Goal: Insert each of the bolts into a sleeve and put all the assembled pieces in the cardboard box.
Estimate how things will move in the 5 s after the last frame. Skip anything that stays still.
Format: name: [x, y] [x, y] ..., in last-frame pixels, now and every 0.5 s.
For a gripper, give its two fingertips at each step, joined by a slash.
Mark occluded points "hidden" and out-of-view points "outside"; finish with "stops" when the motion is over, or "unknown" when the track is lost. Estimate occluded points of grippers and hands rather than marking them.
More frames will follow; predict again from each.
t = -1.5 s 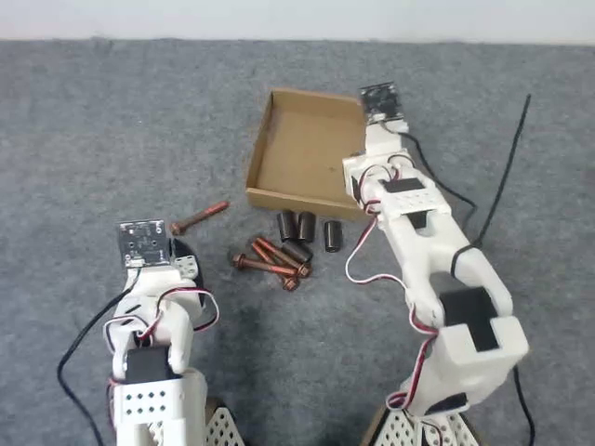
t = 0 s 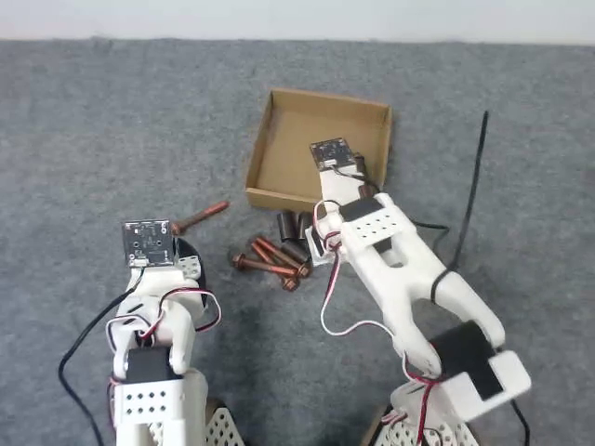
copper bolt: [199, 217] [199, 217] [199, 217] [199, 217] [199, 217] [199, 217] [199, 217] [199, 217] [199, 217] [195, 194] [203, 177]
black sleeve: hidden hidden hidden hidden [425, 256] [445, 252] stops
left gripper: [165, 242]/[176, 239] [165, 242]/[176, 239] [165, 242]/[176, 239] [165, 242]/[176, 239] [165, 242]/[176, 239] [161, 251]/[177, 248] [159, 246]/[183, 242] [157, 241]/[190, 235] [158, 228]/[192, 220] [164, 198]/[187, 190] [175, 174]/[195, 166]
right gripper: [322, 236]/[351, 226] [322, 236]/[347, 228] [323, 235]/[342, 230] [348, 249]/[366, 243] [417, 256]/[437, 254] [436, 252]/[456, 253] stops

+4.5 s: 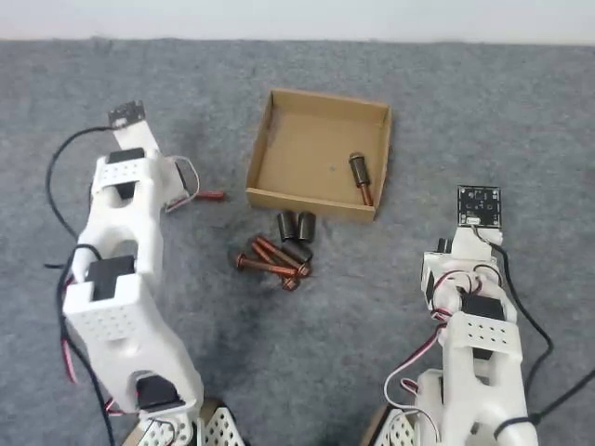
copper bolt: [195, 194] [203, 177] [203, 177] [203, 178] [204, 178] [198, 186] [204, 205] [203, 219] [203, 251] [199, 283] [196, 291]
black sleeve: [444, 251] [444, 251] [444, 251] [444, 251] [444, 251] [444, 251] [444, 251] [444, 251] [444, 251] [442, 248] [430, 208]
left gripper: [164, 198]/[187, 190] [175, 174]/[195, 166] [176, 175]/[194, 166] [177, 176]/[192, 165] [178, 177]/[191, 164] [181, 179]/[192, 169] [193, 191]/[207, 187] [193, 203]/[207, 199] [192, 235]/[207, 232] [188, 268]/[203, 264] [184, 278]/[199, 273]
right gripper: [435, 251]/[455, 252] [435, 251]/[455, 252] [435, 251]/[455, 252] [435, 251]/[455, 252] [435, 251]/[455, 252] [435, 251]/[455, 252] [435, 251]/[455, 252] [435, 251]/[455, 252] [435, 251]/[455, 252] [432, 248]/[452, 248] [420, 209]/[440, 207]

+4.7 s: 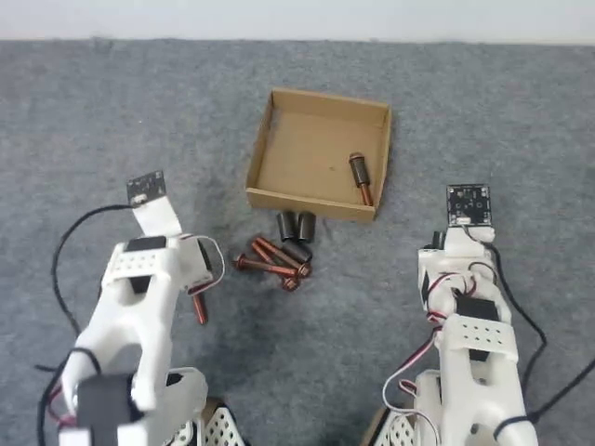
copper bolt: [196, 294] [195, 290] [195, 290] [196, 288] [196, 286] hidden hidden [222, 159] [272, 177] [285, 195] [279, 202]
black sleeve: [440, 245] [423, 183] [388, 172] [364, 175] [349, 189] [344, 199] [342, 208] [335, 211] [315, 223] [303, 230] [298, 234]
left gripper: [185, 279]/[200, 275] [183, 277]/[198, 272] [183, 277]/[198, 272] [183, 275]/[198, 270] [184, 272]/[199, 267] [182, 239]/[197, 234] [185, 193]/[200, 189] [211, 143]/[226, 139] [254, 154]/[272, 153] [265, 170]/[284, 171] [257, 180]/[277, 179]
right gripper: [430, 246]/[450, 245] [413, 184]/[433, 182] [378, 173]/[398, 169] [355, 177]/[375, 172] [338, 192]/[360, 185] [333, 203]/[356, 195] [331, 211]/[353, 203] [324, 215]/[346, 207] [305, 228]/[326, 217] [293, 236]/[313, 226] [289, 240]/[308, 230]

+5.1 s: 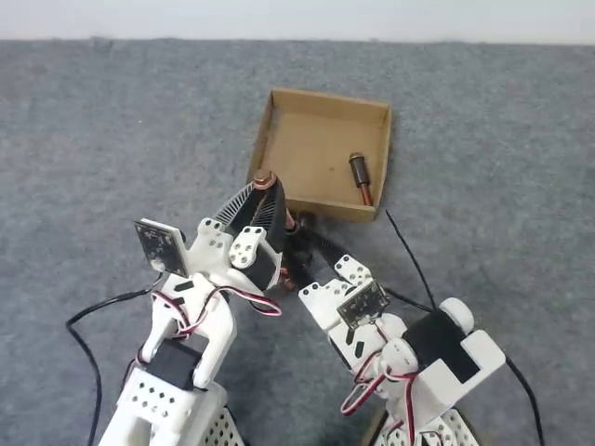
copper bolt: [277, 203] [282, 210] [286, 216] [289, 226] [289, 226] [292, 230] [296, 238] [297, 239] [311, 217] [328, 190] [341, 161]
black sleeve: [297, 234] [297, 235] [297, 235] [297, 235] [297, 235] [297, 236] [297, 236] [297, 236] [311, 215] [328, 189] [341, 160]
left gripper: [255, 181]/[275, 180] [260, 188]/[280, 188] [265, 195]/[285, 196] [271, 205]/[291, 208] [271, 205]/[292, 208] [275, 210]/[307, 217] [277, 212]/[311, 218] [266, 206]/[297, 206] [227, 216]/[251, 214] [181, 231]/[199, 227] [145, 243]/[156, 238]
right gripper: [288, 241]/[307, 230] [288, 241]/[307, 230] [288, 241]/[307, 230] [288, 241]/[307, 230] [288, 241]/[307, 230] [289, 241]/[308, 231] [289, 242]/[308, 232] [289, 242]/[308, 232] [302, 219]/[323, 209] [318, 190]/[341, 181] [330, 159]/[354, 151]

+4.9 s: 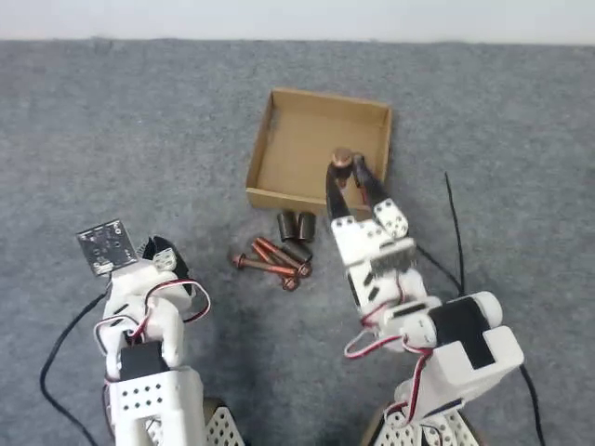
copper bolt: [342, 168] [336, 138] [331, 141] [333, 157] hidden [347, 179] [345, 180] hidden hidden hidden [345, 181]
black sleeve: [342, 168] [336, 136] [329, 137] [330, 151] hidden hidden hidden hidden hidden hidden [344, 177]
right gripper: [331, 167]/[356, 159] [325, 136]/[348, 129] [319, 140]/[340, 132] [325, 159]/[345, 151] [334, 171]/[354, 165] [337, 175]/[362, 169] [334, 187]/[365, 179] [330, 213]/[361, 203] [326, 240]/[356, 228] [306, 235]/[334, 223] [295, 231]/[321, 220]

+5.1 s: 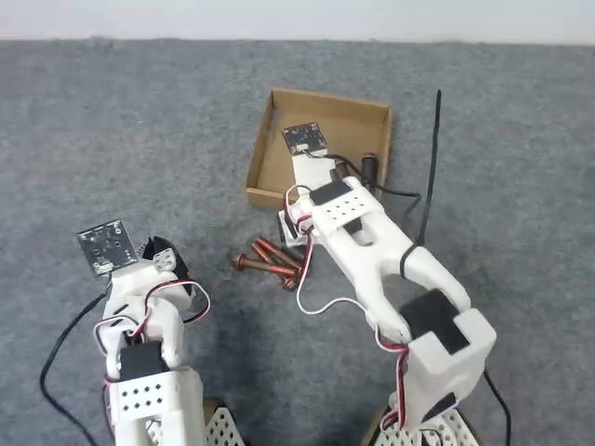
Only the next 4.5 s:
left gripper: [145, 243]/[156, 238] [145, 243]/[156, 238] [145, 243]/[156, 238] [145, 243]/[156, 238] [145, 243]/[156, 238] [145, 243]/[156, 238] [145, 243]/[156, 238] [145, 243]/[156, 238] [144, 245]/[155, 240] [180, 256]/[193, 255]
right gripper: [294, 230]/[320, 219] [292, 227]/[317, 217] [295, 227]/[313, 219] [335, 240]/[353, 234] [375, 254]/[393, 249] [390, 267]/[410, 263] [391, 274]/[411, 270] stops

